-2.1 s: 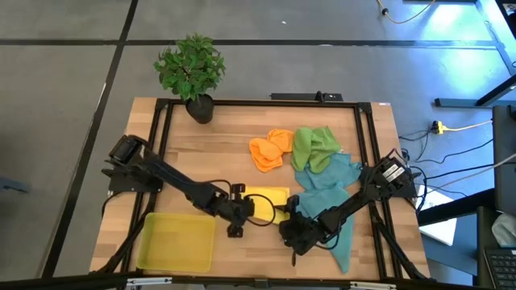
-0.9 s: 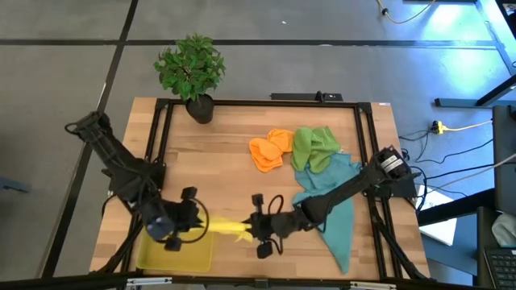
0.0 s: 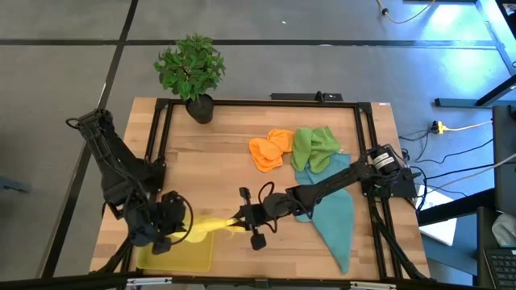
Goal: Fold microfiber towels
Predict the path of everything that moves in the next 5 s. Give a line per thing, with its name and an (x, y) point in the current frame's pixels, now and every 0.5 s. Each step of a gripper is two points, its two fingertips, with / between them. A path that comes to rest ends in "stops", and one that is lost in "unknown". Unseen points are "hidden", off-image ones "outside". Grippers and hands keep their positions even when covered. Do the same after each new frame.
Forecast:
yellow microfiber towel: (207, 228) (201, 229) (196, 230) (191, 231) (190, 231) (191, 228) (195, 215) (200, 221) (198, 228) (196, 234) (217, 202)
robot's left gripper: (181, 232)/(181, 232) (173, 236)/(173, 236) (169, 229)/(169, 229) (169, 221)/(169, 221) (170, 220)/(170, 220) (173, 216)/(173, 216) (182, 203)/(182, 203) (191, 215)/(191, 215) (183, 231)/(183, 231) (181, 226)/(181, 226) (209, 197)/(209, 197)
robot's right gripper: (226, 228)/(226, 226) (227, 234)/(224, 219) (228, 233)/(225, 220) (228, 233)/(225, 220) (228, 233)/(225, 220) (230, 242)/(226, 227) (231, 242)/(226, 228) (231, 242)/(227, 228) (232, 242)/(227, 228) (232, 243)/(228, 229) (234, 238)/(233, 225)

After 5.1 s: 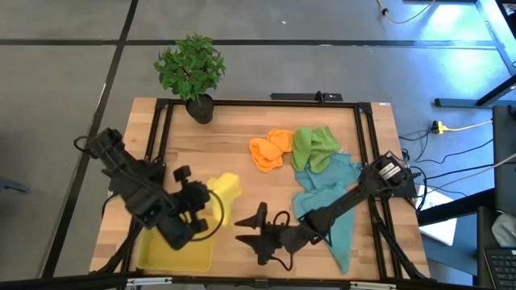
yellow microfiber towel: (222, 196) (229, 181) (235, 169) (233, 169) (223, 191) (205, 233) (179, 254) (175, 253) (178, 248) (179, 249) (179, 256)
robot's left gripper: (212, 191)/(212, 191) (222, 172)/(222, 172) (226, 165)/(226, 165) (225, 169)/(225, 169) (203, 194)/(203, 194) (177, 226)/(177, 226) (155, 243)/(155, 243) (154, 252)/(154, 252) (156, 244)/(156, 244) (156, 250)/(156, 250) (154, 253)/(154, 253)
robot's right gripper: (236, 235)/(235, 223) (235, 215)/(239, 199) (229, 191)/(241, 170) (238, 185)/(246, 173) (236, 201)/(236, 201) (220, 232)/(220, 231) (198, 251)/(198, 250) (196, 249)/(196, 248) (197, 239)/(197, 239) (197, 244)/(197, 244) (198, 253)/(198, 253)

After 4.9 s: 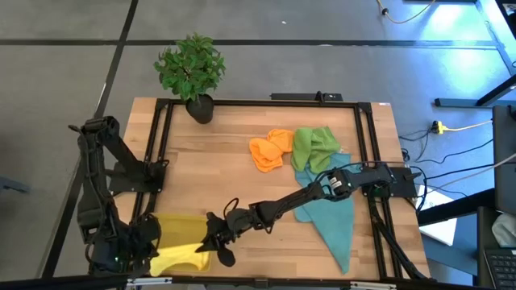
yellow microfiber towel: (178, 258) (182, 251) (178, 244) stops
robot's left gripper: (153, 256)/(153, 256) (158, 244)/(158, 244) (151, 237)/(151, 238) (155, 230)/(156, 235) (159, 223)/(161, 231) (195, 219)/(195, 228) (225, 224)/(223, 234) (232, 198)/(230, 206) (218, 173)/(218, 173) (217, 166)/(217, 166) (216, 169)/(216, 169)
robot's right gripper: (197, 254)/(197, 254) (202, 238)/(202, 238) (204, 232)/(204, 228) (202, 239)/(201, 227) (202, 243)/(201, 231) (208, 240)/(206, 230) (227, 232)/(226, 227) (264, 200)/(264, 196) (274, 180)/(274, 176) (273, 171)/(273, 167) (287, 162)/(287, 158)

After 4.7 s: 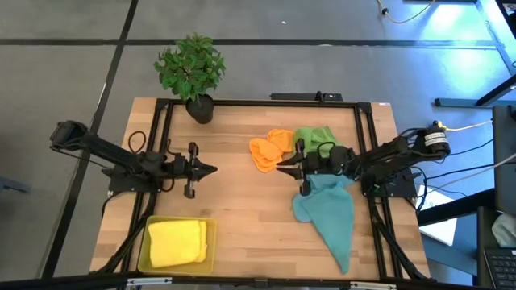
robot's right gripper: (277, 169)/(277, 165) (289, 161)/(289, 157) (289, 160)/(289, 160) (290, 161)/(290, 161) (290, 163)/(290, 162) (290, 164)/(290, 163) (290, 162)/(290, 162) (290, 160)/(291, 160) (290, 166)/(290, 165) stops

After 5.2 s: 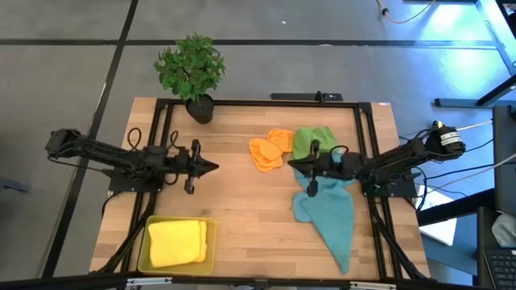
orange microfiber towel: (270, 149) (270, 149) (270, 149) (270, 149) (269, 149) (269, 149) (269, 150) (264, 154) (263, 155) stops
robot's left gripper: (219, 167)/(219, 167) (220, 165)/(220, 165) (220, 162)/(219, 166) (220, 161)/(219, 167) (220, 161)/(220, 167) (220, 161)/(220, 167) (220, 162)/(220, 170) (227, 161)/(227, 171) (246, 160)/(247, 173) (253, 166)/(252, 179) (253, 167)/(251, 179)
robot's right gripper: (287, 164)/(287, 163) (282, 159)/(283, 158) (281, 156)/(284, 150) (279, 153)/(283, 147) (275, 153)/(279, 148) (271, 155)/(271, 155) (262, 155)/(262, 154) (252, 160)/(252, 160) (250, 169)/(250, 169) (250, 173)/(250, 173) (252, 177)/(251, 177)

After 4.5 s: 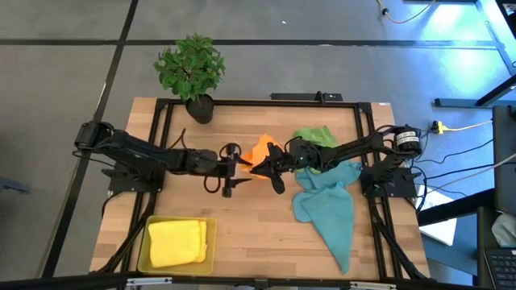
orange microfiber towel: (262, 157) (262, 158) (261, 158) (261, 159) (254, 166) (247, 174) (243, 179) (242, 178) (243, 173) (252, 148) (250, 126)
robot's left gripper: (253, 166)/(252, 179) (253, 167)/(251, 179) (253, 169)/(251, 178) (253, 177)/(253, 179) (245, 170)/(245, 170) (228, 172)/(228, 172) (225, 169)/(225, 169) (225, 168)/(225, 168) (224, 154)/(224, 154) (224, 123)/(224, 123) (221, 113)/(221, 113)
robot's right gripper: (250, 173)/(250, 173) (252, 177)/(251, 177) (252, 178)/(252, 178) (252, 178)/(252, 178) (253, 182)/(252, 173) (260, 179)/(260, 167) (261, 190)/(262, 179) (263, 179)/(264, 172) (265, 162)/(265, 162) (283, 116)/(283, 116) (284, 108)/(284, 108)

